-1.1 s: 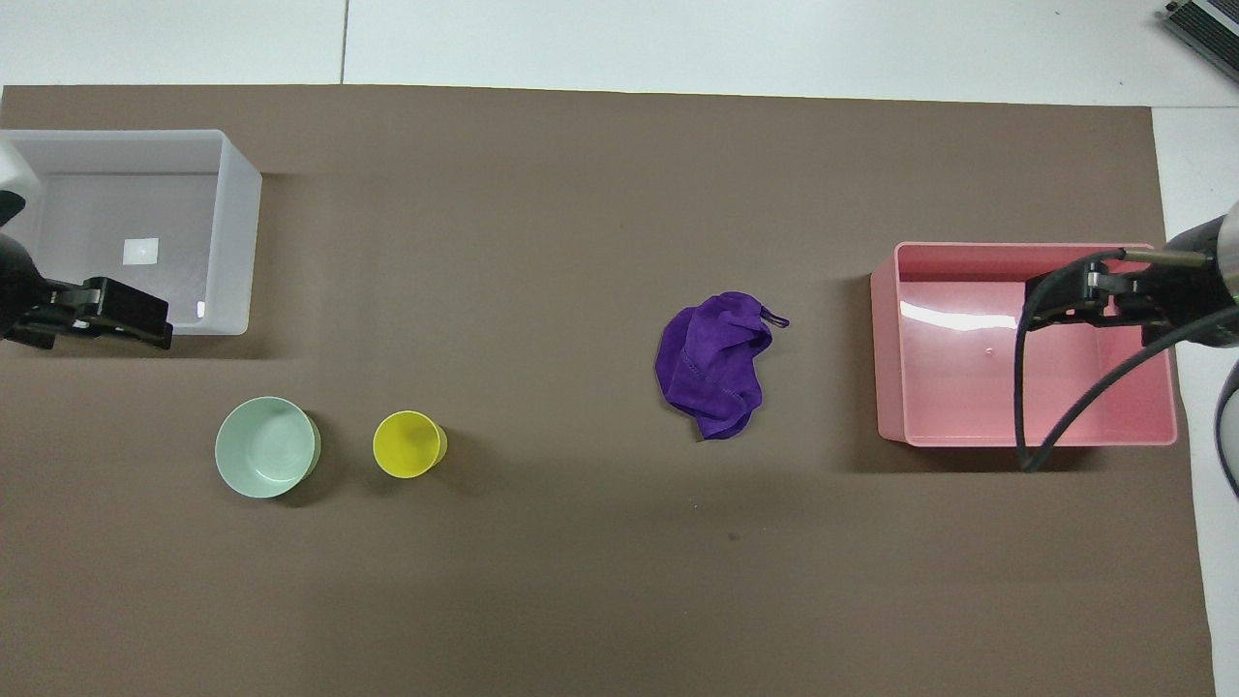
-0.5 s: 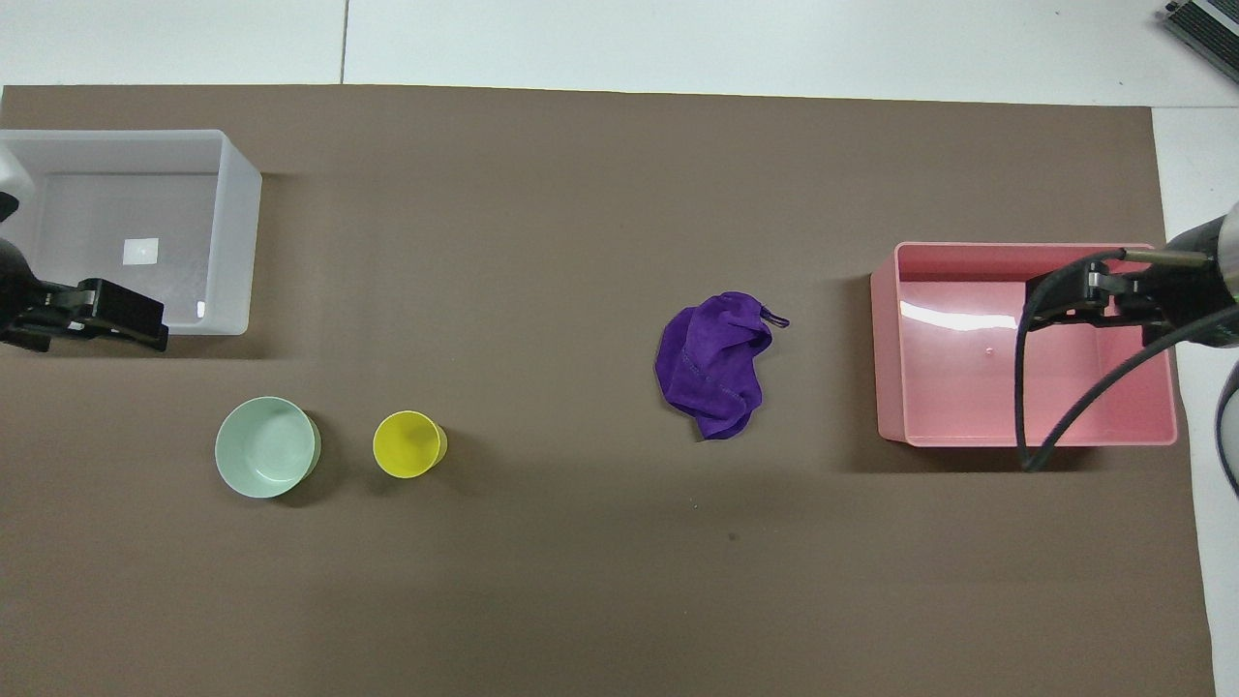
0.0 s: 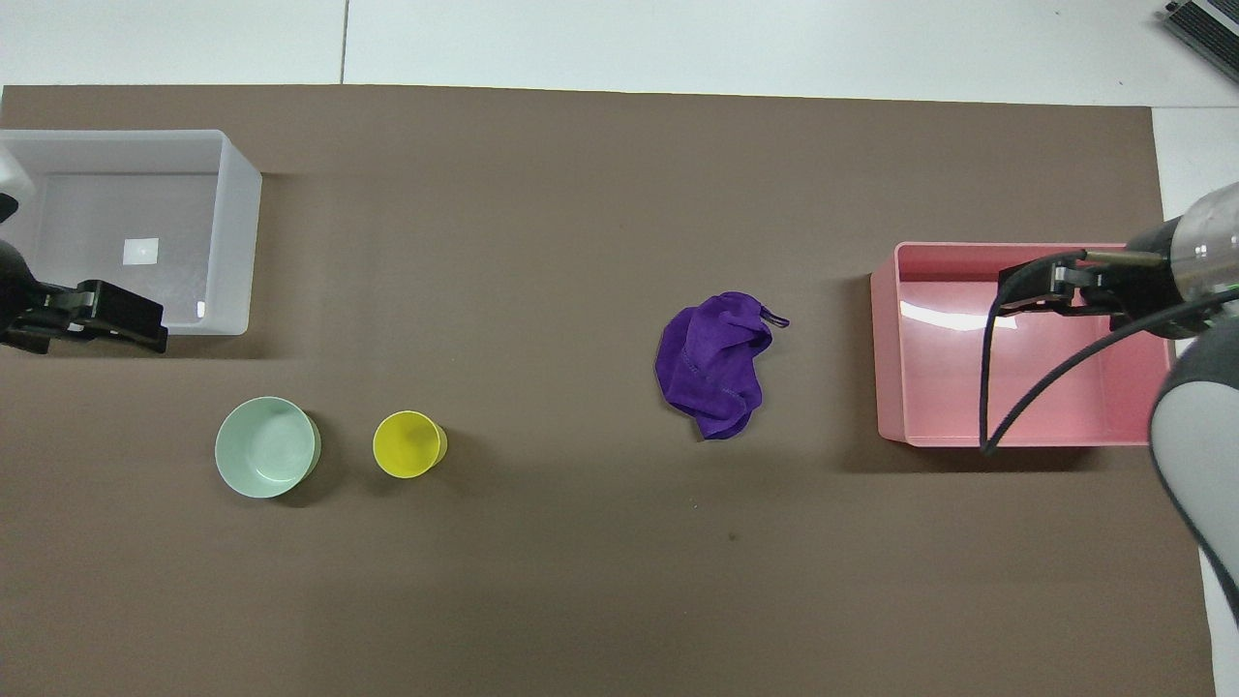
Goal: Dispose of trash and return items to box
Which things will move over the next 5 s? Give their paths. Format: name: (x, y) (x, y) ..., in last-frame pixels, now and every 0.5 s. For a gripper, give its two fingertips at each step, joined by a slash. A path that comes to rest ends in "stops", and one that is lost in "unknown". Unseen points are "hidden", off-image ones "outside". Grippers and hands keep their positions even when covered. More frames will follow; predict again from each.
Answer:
mint green bowl: (267, 447) (267, 447) (267, 447) (267, 447) (267, 447) (268, 447) (271, 444) (214, 416) (97, 271) (118, 237) (144, 244)
purple cloth: (714, 362) (714, 362) (714, 362) (714, 362) (714, 362) (715, 362) (726, 358) (809, 325) (946, 315) (980, 347) (979, 359)
robot's left gripper: (155, 339)/(47, 340) (155, 340)/(46, 341) (158, 341)/(50, 342) (228, 388)/(129, 384) (229, 426)/(144, 424) (241, 441)/(167, 442) (251, 457)/(230, 459) (181, 428)/(179, 428) (39, 284)/(37, 285) (83, 243)/(81, 243) (103, 261)/(102, 262)
robot's right gripper: (1110, 318)/(1004, 305) (1037, 312)/(942, 303) (932, 288)/(846, 276) (835, 284)/(757, 277) (782, 302)/(710, 301) (749, 327)/(685, 331) (730, 327)/(719, 327) (836, 286)/(830, 285) (985, 272)/(979, 270) (997, 319)/(992, 316) (1039, 330)/(1015, 318)

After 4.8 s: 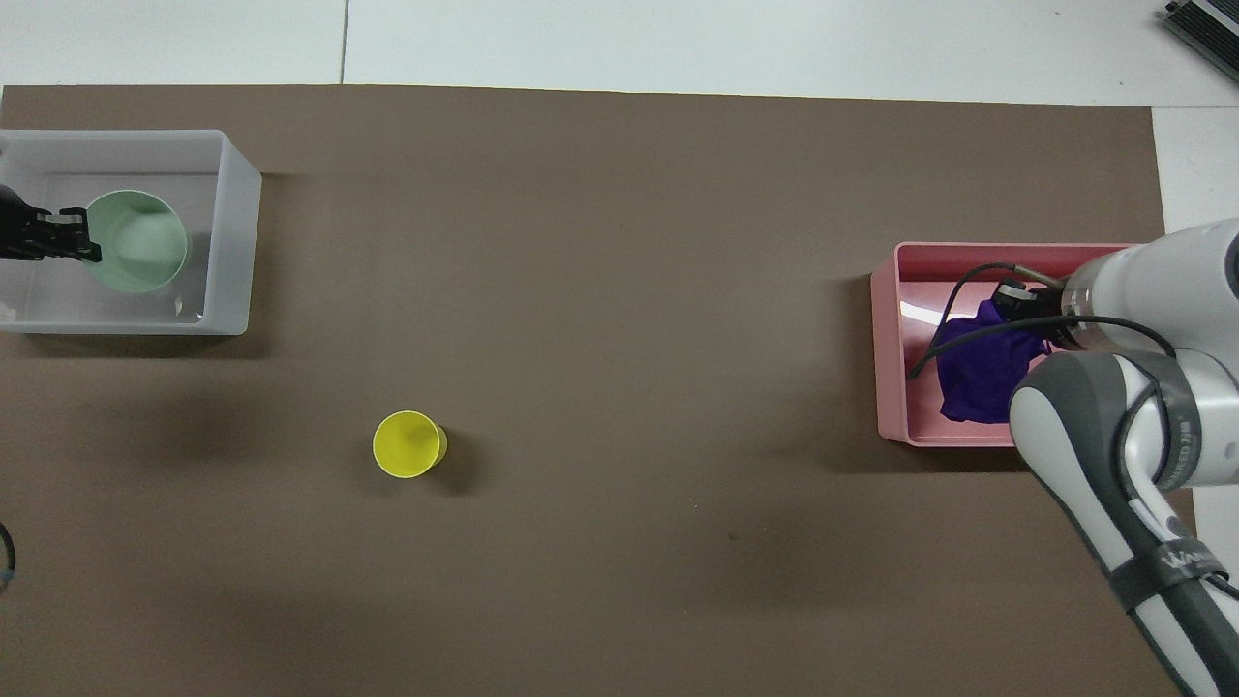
yellow cup: (408, 445) (408, 445) (408, 445) (408, 445) (408, 445) (402, 436) (277, 358) (169, 287) (121, 244) (135, 245) (141, 246)
robot's left gripper: (92, 250)/(91, 251) (119, 257)/(101, 261) (122, 216)/(44, 227) (278, 366)/(199, 360) (394, 438)/(328, 430) (390, 441)/(369, 439) (291, 375)/(288, 375) (43, 288)/(40, 289) (98, 253)/(96, 254) (119, 248)/(88, 256) (85, 215)/(2, 230)
robot's right gripper: (1019, 326)/(1013, 322) (1074, 323)/(1013, 295) (1140, 320)/(1045, 289) (1135, 326)/(1025, 303) (1103, 332)/(995, 310) (1105, 331)/(997, 308) (1101, 330)/(993, 308) (1102, 331)/(994, 309) (1105, 345)/(997, 322) (1112, 349)/(1004, 325) (1116, 346)/(1008, 327)

